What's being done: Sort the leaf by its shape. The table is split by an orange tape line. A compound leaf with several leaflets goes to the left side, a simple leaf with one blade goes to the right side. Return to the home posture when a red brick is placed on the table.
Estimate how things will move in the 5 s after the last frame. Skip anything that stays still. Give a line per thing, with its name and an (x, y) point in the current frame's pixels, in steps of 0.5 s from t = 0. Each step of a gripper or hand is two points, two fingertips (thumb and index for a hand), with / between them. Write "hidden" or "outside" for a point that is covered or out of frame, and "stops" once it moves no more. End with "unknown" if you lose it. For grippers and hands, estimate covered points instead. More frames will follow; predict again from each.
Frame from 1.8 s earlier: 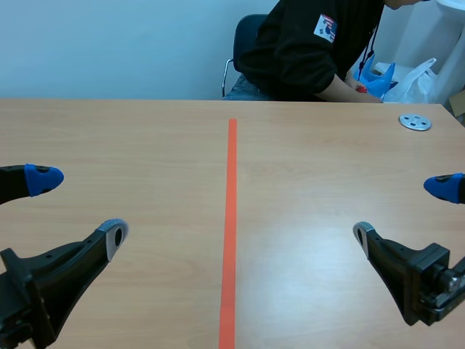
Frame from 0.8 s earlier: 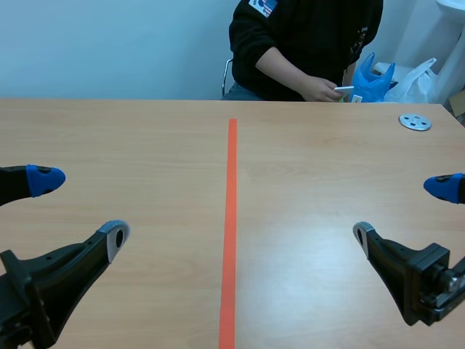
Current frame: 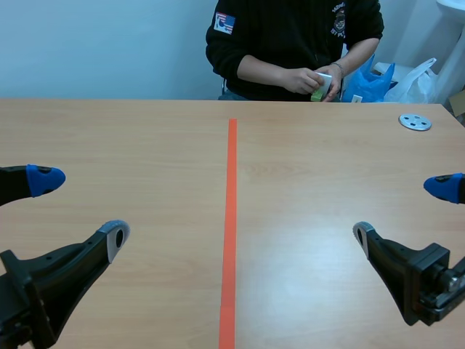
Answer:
white card with maple leaf: (322, 86) (280, 129) (239, 172) (226, 218) (229, 237) (229, 237) (229, 237) (229, 237) (232, 241) (238, 242) (181, 179)
hand on the left: (320, 76)/(324, 83) (287, 119)/(273, 125) (255, 162)/(222, 168) (248, 208)/(206, 214) (261, 152)/(235, 155) (265, 102)/(250, 105) (259, 103)/(247, 108) (254, 104)/(244, 112) (262, 103)/(256, 112) outside outside
hand on the right: (317, 72)/(323, 100) outside outside outside outside outside outside (397, 104)/(405, 103) (371, 101)/(381, 104) outside outside
robot's left gripper: (56, 178)/(114, 220) (56, 178)/(114, 220) (56, 178)/(114, 220) (56, 178)/(114, 219) (64, 181)/(119, 226) (108, 197)/(157, 230) (183, 210)/(226, 247) (222, 207)/(260, 245) (231, 232)/(249, 251) (243, 233)/(244, 234) (203, 179)/(204, 179)

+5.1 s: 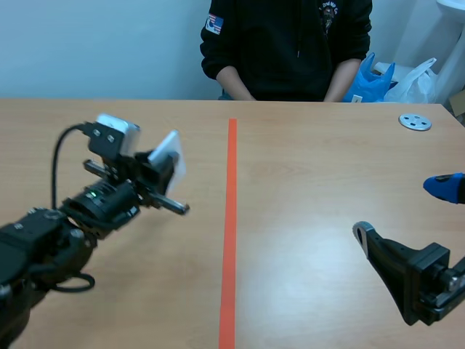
white card with maple leaf: (166, 164) (69, 145) (52, 185) (58, 188) stops
white card with lobed leaflets: hidden hidden hidden hidden hidden hidden hidden (248, 124) (236, 188) (229, 227) (229, 227)
hand on the left: outside outside outside outside outside outside outside (252, 130)/(235, 139) (255, 186)/(212, 182) (254, 172)/(214, 166) (247, 99)/(236, 104)
robot's left gripper: (168, 152)/(168, 153) (67, 140)/(68, 140) (49, 175)/(50, 174) (23, 166)/(69, 160) (61, 113)/(113, 126) (112, 171)/(170, 203) (113, 223)/(174, 255) (113, 207)/(174, 238) (114, 208)/(175, 241) stops
robot's right gripper: (361, 232)/(425, 191) (359, 230)/(425, 194) (359, 230)/(425, 194) (358, 230)/(424, 194) (358, 229)/(423, 193) (355, 230)/(419, 192) (351, 235)/(414, 194) (351, 234)/(414, 194) (351, 235)/(414, 194) (350, 240)/(412, 197) (297, 244)/(345, 205)

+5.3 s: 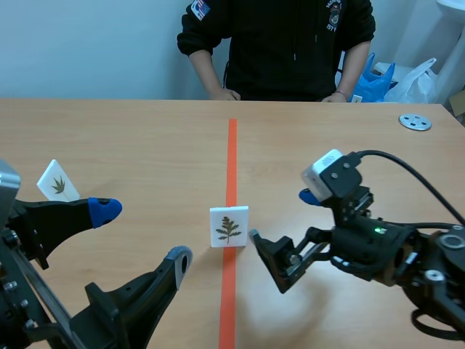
white card with lobed leaflets: (229, 227) (229, 227) (243, 206) (257, 185) (330, 175) (418, 167) (440, 171) (434, 181) (429, 190) stops
white card with fern leaf: hidden hidden hidden hidden hidden hidden hidden hidden (366, 95) (337, 93) (329, 71)
hand on the left: (240, 97)/(235, 105) (246, 100)/(238, 107) (245, 99)/(237, 107) (244, 99)/(237, 107) (246, 99)/(238, 108) (247, 100)/(239, 109) (254, 100)/(247, 109) (272, 101)/(265, 108) (289, 101)/(283, 106) (314, 96)/(313, 102) (321, 79)/(321, 86)
hand on the right: (323, 101)/(331, 108) outside outside (328, 103)/(335, 111) outside outside outside outside (373, 87)/(373, 96) (343, 88)/(341, 97) outside
robot's left gripper: (115, 209)/(177, 246) (115, 209)/(177, 246) (115, 209)/(177, 246) (115, 209)/(177, 246) (115, 209)/(177, 246) (115, 209)/(177, 246) (115, 209)/(177, 246) (115, 209)/(177, 246) (115, 209)/(177, 246) (107, 205)/(169, 243) (96, 199)/(159, 235)
robot's right gripper: (250, 237)/(294, 201) (206, 247)/(240, 218) (215, 240)/(218, 237) (241, 194)/(244, 192) (392, 157)/(395, 156) (423, 180)/(426, 180) (433, 190)/(437, 190) (418, 181)/(449, 184) (428, 130)/outside (385, 153)/(452, 130) (355, 212)/(415, 179)

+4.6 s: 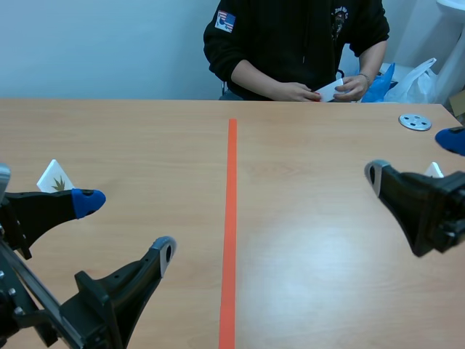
white card with fern leaf: (329, 92) (329, 66) (247, 174) (226, 213) (226, 216) (226, 216) (226, 216) (226, 216) (225, 216) (222, 219) (225, 211)
hand on the left: (319, 95)/(320, 100) (321, 75)/(322, 83) (261, 177)/(234, 185) (246, 217)/(208, 223) (256, 161)/(211, 176) (244, 114)/(223, 127) (240, 99)/(232, 107) stops
robot's left gripper: (99, 201)/(161, 237) (96, 199)/(159, 235) (97, 199)/(160, 236) (97, 199)/(160, 236) (112, 194)/(167, 229) (149, 200)/(196, 226) (113, 182)/(169, 219) (111, 197)/(168, 236) (105, 194)/(161, 231) stops
robot's right gripper: (372, 173)/(435, 143) (355, 212)/(416, 179) (355, 212)/(416, 179) (355, 212)/(416, 179) (356, 212)/(416, 179) (361, 188)/(427, 154) (324, 218)/(378, 187) (247, 242)/(290, 206) (198, 237)/(239, 204) (197, 240)/(216, 222) (211, 227)/(214, 224)

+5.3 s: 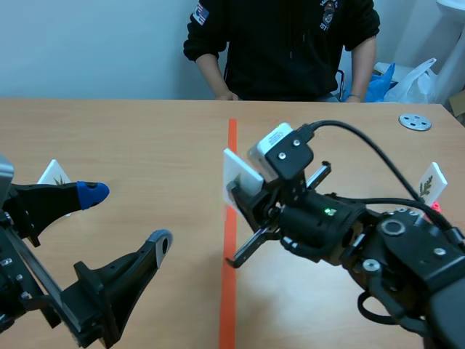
white card with fern leaf: (243, 185) (357, 142) (374, 161) (392, 180) (405, 196) (405, 201) stops
white card with round leaf: hidden hidden hidden hidden hidden hidden hidden (307, 104) (280, 143) (236, 207) (226, 221)
hand on the left: (240, 100)/(233, 108) (241, 100)/(234, 108) (242, 100)/(235, 109) (243, 100)/(236, 109) (244, 100)/(236, 110) (248, 100)/(241, 110) (269, 101)/(263, 108) (289, 101)/(285, 107) (277, 137)/(263, 142) (250, 197)/(220, 200) (244, 178)/(218, 181)
hand on the right: outside (376, 89)/(384, 91) outside outside outside (354, 97)/(359, 96) (335, 98)/(341, 100) (317, 99)/(323, 104) outside outside outside
robot's left gripper: (102, 192)/(159, 230) (102, 192)/(159, 230) (102, 192)/(159, 230) (102, 192)/(159, 230) (102, 192)/(159, 230) (102, 192)/(159, 230) (103, 194)/(159, 232) (104, 200)/(160, 237) stops
robot's right gripper: (235, 187)/(239, 185) (347, 146)/(351, 144) (382, 180)/(386, 179) (395, 179)/(399, 179) (398, 193)/(403, 193) (379, 184)/(429, 187) (398, 133)/outside (381, 179)/(445, 153) (372, 199)/(435, 170) stops

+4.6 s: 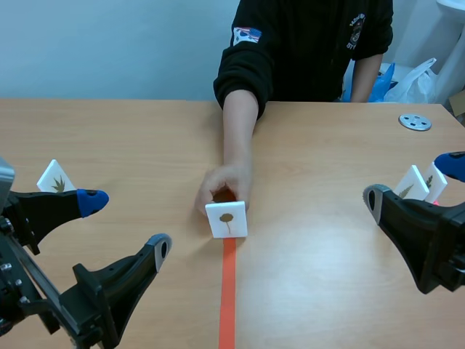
white card with round leaf: (227, 220) (226, 221) (225, 223) (225, 224) (225, 224) (227, 226) (229, 228) (230, 230) (191, 200) (114, 197) (92, 198)
hand on the left: (245, 209)/(211, 212) (244, 170)/(219, 174) (243, 130)/(228, 136) (242, 99)/(234, 106) (242, 99)/(234, 106) (241, 99)/(234, 107) (241, 99)/(233, 107) (243, 100)/(235, 108) (245, 100)/(237, 108) stops
hand on the right: outside outside outside (333, 103)/(339, 110) outside outside (398, 93)/(405, 100) (375, 94)/(381, 98) (360, 100)/(366, 105) (380, 102)/(389, 105) (398, 104)/(409, 106)
robot's left gripper: (102, 200)/(158, 234) (102, 200)/(158, 234) (122, 193)/(173, 231) (168, 198)/(210, 232) (215, 193)/(256, 225) (217, 212)/(251, 244) (222, 224)/(235, 235) (228, 225)/(229, 225) (201, 199)/(202, 200) (103, 184)/(104, 184) (85, 187)/(86, 187)

